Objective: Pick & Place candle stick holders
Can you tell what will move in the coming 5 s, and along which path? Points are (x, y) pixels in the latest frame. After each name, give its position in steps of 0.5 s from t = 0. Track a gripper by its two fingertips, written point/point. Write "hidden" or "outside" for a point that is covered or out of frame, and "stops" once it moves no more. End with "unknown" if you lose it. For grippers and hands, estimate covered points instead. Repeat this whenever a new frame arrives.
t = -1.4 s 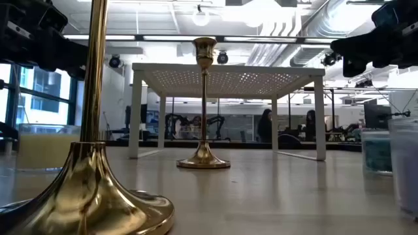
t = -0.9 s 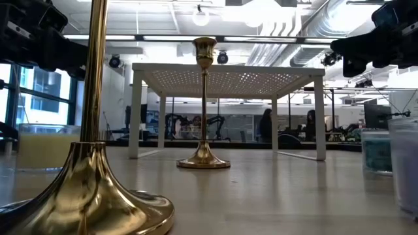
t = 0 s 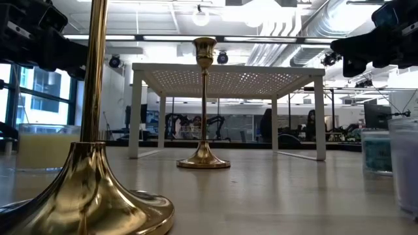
robot's right gripper: (331, 46)/(331, 46) (330, 46)/(330, 46) (328, 44)/(328, 44) (340, 15)/(340, 15) outside outside outside outside (244, 23)/(239, 36) (230, 19)/(224, 34) (216, 36)/(214, 49)

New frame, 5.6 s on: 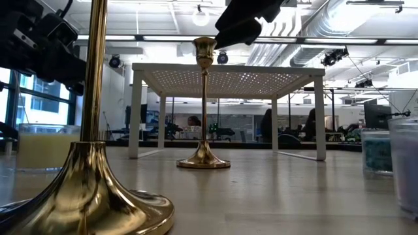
brass candlestick holder: (204, 104) (204, 104) (204, 104) (204, 104) (204, 104) (204, 104) (203, 98) (201, 64) (201, 36) (204, 35) (207, 29)
robot's left gripper: (98, 64)/(97, 64) (99, 65)/(99, 65) (99, 65)/(99, 65) (99, 65)/(99, 65) (99, 65)/(99, 65) (99, 65)/(99, 65) (99, 65)/(99, 65) (97, 8)/(97, 7) outside outside outside
robot's right gripper: (219, 27)/(214, 45) (219, 30)/(214, 46) (215, 36)/(211, 52) (212, 35)/(208, 51) (204, 42)/(200, 57) (201, 46)/(199, 56) (201, 48)/(199, 55) outside outside outside outside

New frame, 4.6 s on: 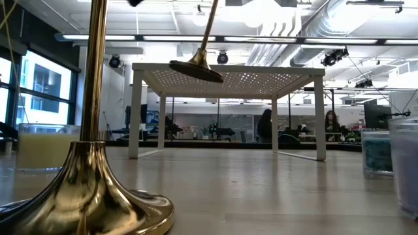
brass candlestick holder: (204, 35) (208, 27) (212, 20) (191, 14) (187, 14) (187, 15) (189, 16) (190, 17) (191, 18) (195, 19) (197, 14)

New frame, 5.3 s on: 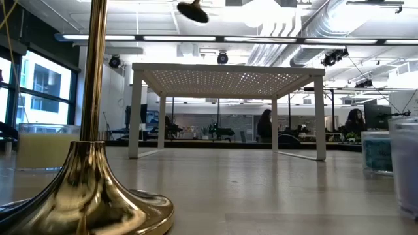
brass candlestick holder: (195, 7) (192, 13) (191, 21) (191, 37) (190, 47) (188, 54) (187, 55) (185, 53) stops
robot's left gripper: outside outside (203, 8)/(203, 8) (200, 30)/(200, 29) (195, 44)/(195, 44) (193, 51)/(194, 51) (192, 55)/(192, 54) (193, 56)/(193, 55) (189, 63)/(189, 63) (185, 69)/(186, 68) (187, 67)/(187, 66)

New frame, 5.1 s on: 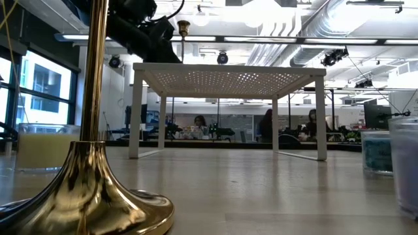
robot's left gripper: (187, 67)/(187, 66) (187, 65)/(188, 64) (187, 66)/(187, 65) (186, 67)/(188, 62) (184, 72)/(186, 65) (185, 69)/(187, 62) (169, 55)/(170, 47) (123, 52)/(122, 41) (95, 47)/(93, 33) (79, 33)/(74, 14) (66, 68)/(62, 54)

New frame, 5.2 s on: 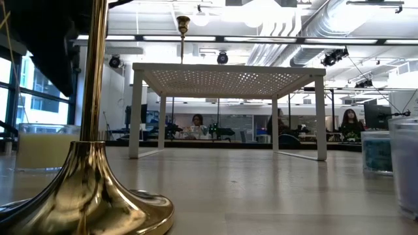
robot's left gripper: (73, 81)/(69, 71) (86, 81)/(85, 72) (95, 79)/(96, 71) (98, 76)/(99, 68) (96, 75)/(94, 65) (91, 76)/(88, 65) (76, 75)/(74, 62) (33, 71)/(26, 48) (38, 93)/(33, 76) (53, 100)/(54, 88) (37, 122)/(37, 113)

